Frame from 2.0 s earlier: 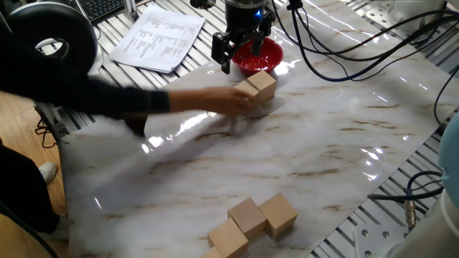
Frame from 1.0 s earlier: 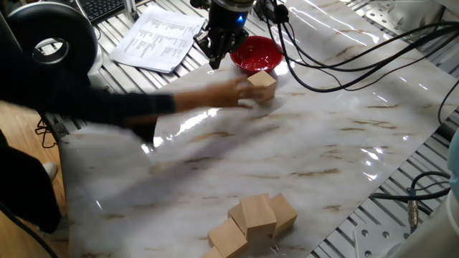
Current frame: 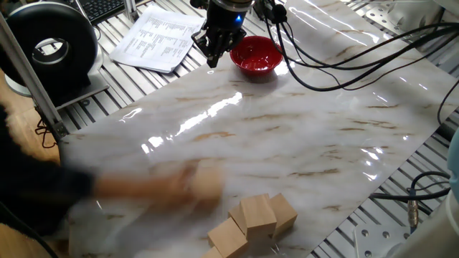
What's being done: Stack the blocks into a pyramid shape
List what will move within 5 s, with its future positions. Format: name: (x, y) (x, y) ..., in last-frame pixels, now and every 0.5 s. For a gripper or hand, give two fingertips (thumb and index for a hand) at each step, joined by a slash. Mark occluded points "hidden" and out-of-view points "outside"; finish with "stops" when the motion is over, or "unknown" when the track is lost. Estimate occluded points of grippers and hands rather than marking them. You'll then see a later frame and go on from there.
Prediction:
large wooden cube: (208, 183) (200, 223) stops
human hand: (194, 166)/(206, 179) (187, 204)/(206, 212) outside outside outside outside outside outside outside outside (148, 154)/(156, 162)
gripper: (211, 66)/(211, 66) (209, 64)/(210, 64) (205, 59)/(205, 59) (209, 61)/(209, 61) (219, 69)/(219, 69) (222, 79)/(222, 79) (220, 83)/(220, 83) (219, 86)/(219, 86) (213, 88)/(213, 88) stops

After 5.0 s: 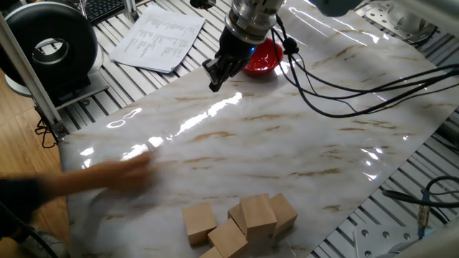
small wooden cube: hidden hidden hidden hidden hidden hidden (165, 166) (174, 168) stops
human hand: (148, 154)/(156, 162) (196, 161)/(207, 168) (172, 168)/(195, 170) outside outside outside (159, 156)/(175, 152) outside outside outside outside
gripper: (213, 89)/(214, 89) (219, 90)/(219, 90) (220, 91)/(220, 90) (223, 91)/(223, 91) (221, 93)/(221, 93) (218, 93)/(218, 93) (220, 95)/(221, 95) (223, 96)/(223, 95) (221, 95)/(221, 94) (217, 93)/(217, 92) (217, 93)/(217, 93)

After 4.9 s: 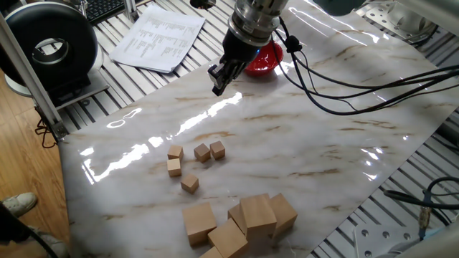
gripper: (216, 93)/(217, 93) (220, 95)/(221, 95) (224, 95)/(224, 95) (227, 95)/(227, 95) (222, 81)/(223, 81) (221, 49)/(221, 49) (212, 24)/(212, 24) (220, 20)/(220, 20) (213, 9)/(213, 9) (196, 19)/(196, 19) (189, 29)/(189, 29)

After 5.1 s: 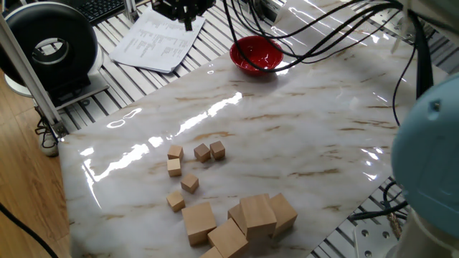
gripper: (188, 30)/(189, 30) (188, 37)/(188, 37) (174, 38)/(174, 38) (147, 35)/(148, 35) (142, 43)/(143, 43) (143, 50)/(144, 50) (160, 58)/(160, 57) (167, 67)/(168, 67) (163, 70)/(164, 70) (165, 73)/(165, 73) (168, 73)/(168, 73)

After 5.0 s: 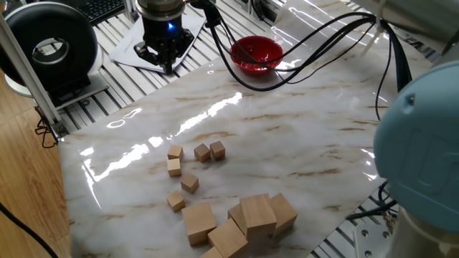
gripper: (167, 73)/(167, 72) (167, 75)/(168, 74) (175, 75)/(175, 75) (178, 75)/(179, 75) (176, 73)/(176, 73) (172, 75)/(172, 75) (179, 72)/(179, 72) (183, 71)/(184, 71) (178, 77)/(178, 77) (173, 78)/(173, 78) (172, 75)/(173, 75)

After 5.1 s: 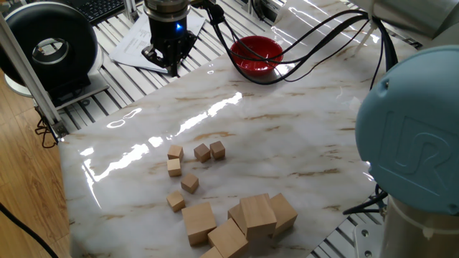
gripper: (172, 75)/(173, 75) (176, 76)/(176, 76) (179, 74)/(179, 74) (182, 84)/(182, 84) (191, 97)/(191, 97) (194, 108)/(195, 108) (200, 116)/(200, 116) (207, 125)/(207, 125) (211, 129)/(211, 129) (217, 135)/(217, 134) (226, 139)/(227, 138)

